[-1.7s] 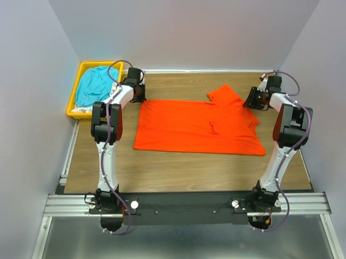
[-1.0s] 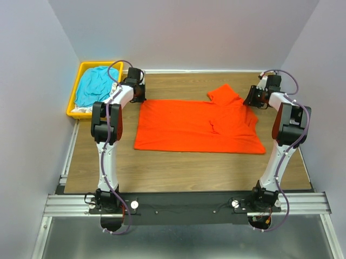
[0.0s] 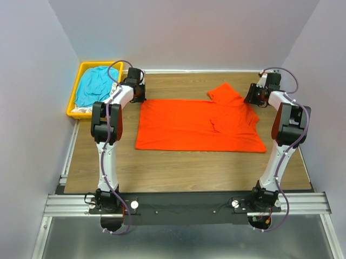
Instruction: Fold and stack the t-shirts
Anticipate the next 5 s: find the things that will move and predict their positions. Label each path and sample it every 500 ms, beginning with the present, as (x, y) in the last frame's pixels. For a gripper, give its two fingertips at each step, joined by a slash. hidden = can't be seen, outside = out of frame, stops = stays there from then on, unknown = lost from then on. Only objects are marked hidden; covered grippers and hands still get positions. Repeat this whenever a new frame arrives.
orange t-shirt: (202, 123) (202, 123) (202, 123) (202, 123) (202, 123) (202, 123) (202, 122) (202, 123) (202, 126) (203, 128) (204, 130)
robot's left gripper: (143, 102)/(143, 102) (143, 102)/(143, 102) (143, 102)/(143, 102) (143, 102)/(143, 102) (143, 102)/(143, 102) (143, 102)/(143, 102) (141, 103)/(141, 103) (140, 100)/(140, 100) (140, 106)/(140, 106) (139, 113)/(139, 113) (140, 121)/(140, 121)
robot's right gripper: (244, 101)/(250, 102) (244, 101)/(249, 101) (244, 102)/(247, 103) (246, 102)/(251, 102) (246, 101)/(250, 102) (247, 101)/(247, 101) (249, 97)/(249, 97) (252, 98)/(252, 98) (256, 106)/(256, 106) (258, 114)/(258, 114) (257, 120)/(257, 120)

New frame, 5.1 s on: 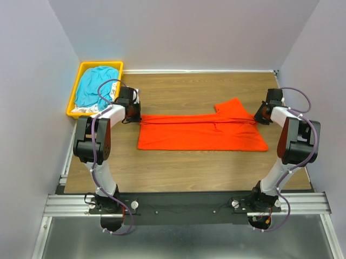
robot's left gripper: (140, 121)/(140, 121) (138, 121)/(143, 120) (129, 110)/(139, 108) (117, 108)/(131, 105) (118, 113)/(131, 110) (118, 107)/(131, 106) (122, 108)/(134, 107) stops
robot's right gripper: (257, 120)/(257, 120) (255, 117)/(260, 120) (245, 96)/(253, 98) (234, 99)/(241, 100) (235, 101)/(235, 101) (239, 112)/(239, 112) (236, 136)/(236, 136) (231, 144)/(238, 147) (218, 115)/(227, 116) (193, 118)/(201, 115) (193, 119)/(197, 118)

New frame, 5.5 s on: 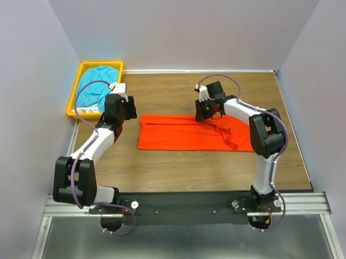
robot's left gripper: (125, 109)/(136, 108) (126, 110)/(137, 109) (128, 111)/(139, 110) (129, 113)/(139, 112) (126, 112)/(137, 111) (126, 115)/(137, 114) (126, 115)/(137, 114) (126, 116)/(137, 115) (127, 117)/(138, 116) stops
robot's right gripper: (195, 120)/(197, 119) (194, 126)/(198, 124) (195, 126)/(198, 125) (193, 125)/(197, 123) (173, 119)/(177, 116) (173, 121)/(176, 118) (174, 120)/(176, 118) (178, 121)/(178, 121) (177, 127)/(178, 126) (171, 134)/(174, 132) (165, 126)/(171, 120)

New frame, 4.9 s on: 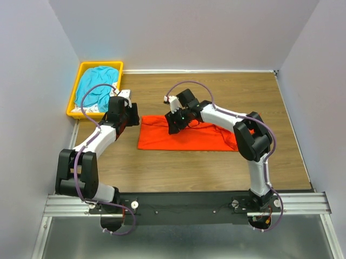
robot's left gripper: (129, 119)/(140, 118) (126, 116)/(137, 115) (126, 118)/(137, 117) (126, 118)/(137, 117) (126, 118)/(137, 118) (139, 120)/(149, 120) (147, 131)/(153, 131) (144, 134)/(148, 134) (138, 133)/(144, 133) stops
robot's right gripper: (169, 133)/(174, 128) (161, 126)/(168, 120) (159, 127)/(164, 122) (159, 131)/(163, 127) (159, 136)/(163, 131) (164, 128)/(170, 123) (208, 121)/(217, 120) (223, 128)/(232, 128) (222, 131)/(231, 130) (216, 130)/(223, 129) (218, 130)/(218, 130)

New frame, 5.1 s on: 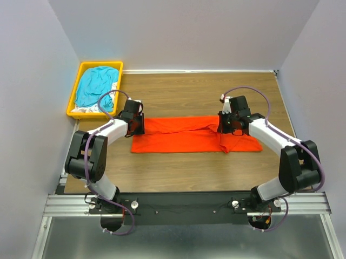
robot's left gripper: (137, 132)/(143, 132) (134, 132)/(140, 131) (131, 132)/(138, 131) (129, 132)/(135, 131) (131, 132)/(135, 131) (133, 131)/(133, 131) (129, 131)/(134, 130) (126, 118)/(132, 117) (139, 119)/(145, 119) (139, 124)/(145, 123) (134, 126)/(140, 125)
robot's right gripper: (218, 130)/(218, 130) (219, 134)/(219, 134) (215, 137)/(215, 137) (224, 133)/(224, 133) (223, 133)/(223, 133) (223, 133)/(223, 133) (217, 140)/(226, 140) (244, 119)/(252, 123) (248, 118)/(253, 122) (247, 121)/(247, 122) (252, 117)/(254, 119)

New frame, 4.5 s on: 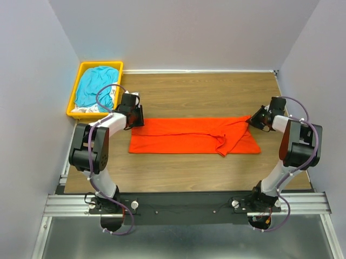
orange t-shirt: (194, 135) (202, 133) (202, 133) (202, 133) (202, 133) (201, 133) (199, 133) (194, 133) (190, 134) (187, 135) (187, 135)
robot's left gripper: (138, 124)/(144, 124) (134, 126)/(140, 125) (130, 113)/(137, 112) (137, 114)/(143, 113) (148, 118)/(155, 118) (146, 123)/(153, 123) (142, 122)/(148, 121) (141, 122)/(147, 121) (131, 119)/(138, 118) (132, 116)/(138, 114) (179, 122)/(184, 124)
robot's right gripper: (247, 121)/(247, 121) (252, 117)/(254, 119) (243, 110)/(248, 113) (223, 136)/(227, 137) (220, 140)/(225, 142) (231, 144)/(237, 147) (228, 151)/(232, 155) (230, 150)/(231, 151) (234, 153)/(234, 153) (231, 150)/(231, 150) (227, 147)/(227, 147)

